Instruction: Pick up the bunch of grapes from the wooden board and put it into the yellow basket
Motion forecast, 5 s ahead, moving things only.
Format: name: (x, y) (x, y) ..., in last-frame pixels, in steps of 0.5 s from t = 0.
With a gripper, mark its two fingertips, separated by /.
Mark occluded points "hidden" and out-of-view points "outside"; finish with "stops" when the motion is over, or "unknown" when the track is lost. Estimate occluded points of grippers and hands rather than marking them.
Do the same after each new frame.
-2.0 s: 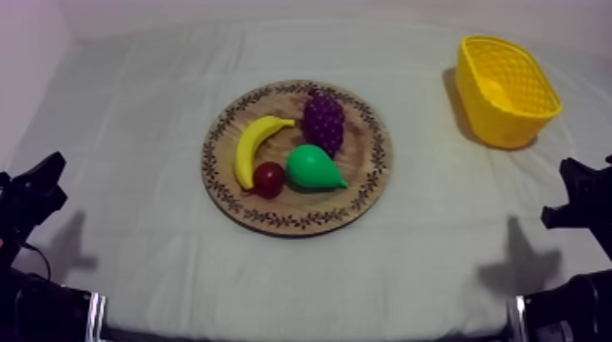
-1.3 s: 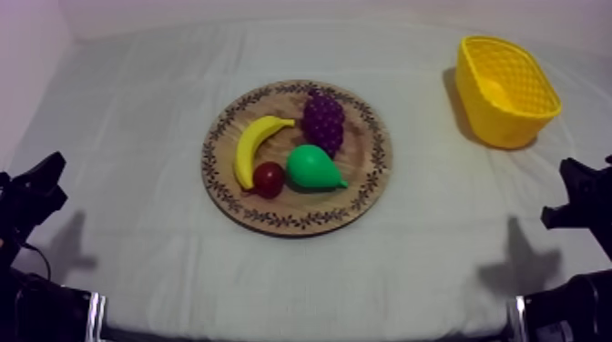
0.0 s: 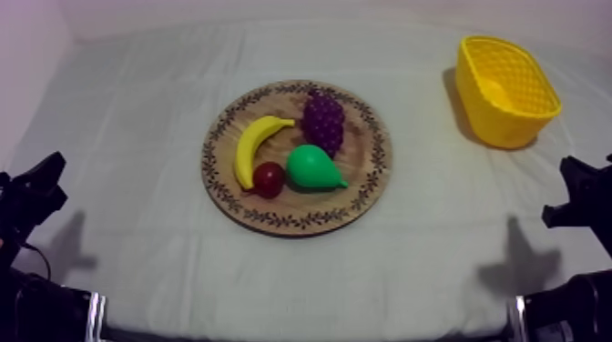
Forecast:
robot's right gripper: (570, 171)/(571, 171) (582, 130)/(582, 130) (564, 69)/(564, 69) (513, 23)/(513, 23) outside outside (342, 37)/(342, 37) (324, 61)/(344, 53) (301, 69)/(366, 46) (300, 93)/(365, 69) (302, 120)/(361, 97)

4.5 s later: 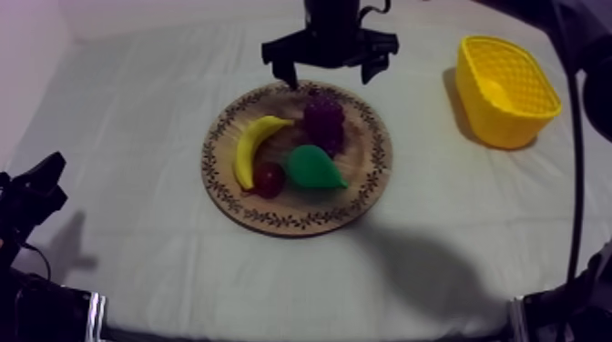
purple grape bunch: (323, 122) (323, 122) (324, 121) (326, 119) (350, 97) (406, 45) (472, 18) (502, 32) (505, 62) (505, 90) (506, 99)
robot's right gripper: (300, 93)/(365, 69) (302, 120)/(361, 97) (302, 130)/(356, 108) (311, 124)/(349, 108) (321, 105)/(361, 88) (374, 49)/(417, 36) (455, 12)/(497, 6) (513, 21)/(551, 22) (508, 62)/(547, 63) (500, 61)/(551, 63) (530, 51)/(567, 56)

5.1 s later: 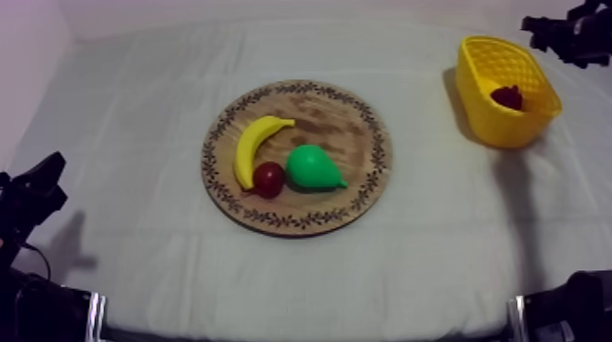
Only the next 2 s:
robot's right gripper: (538, 51)/(570, 56) (560, 68)/(574, 69) (558, 122)/(562, 121) (560, 161)/(561, 161) (568, 177)/(569, 177)

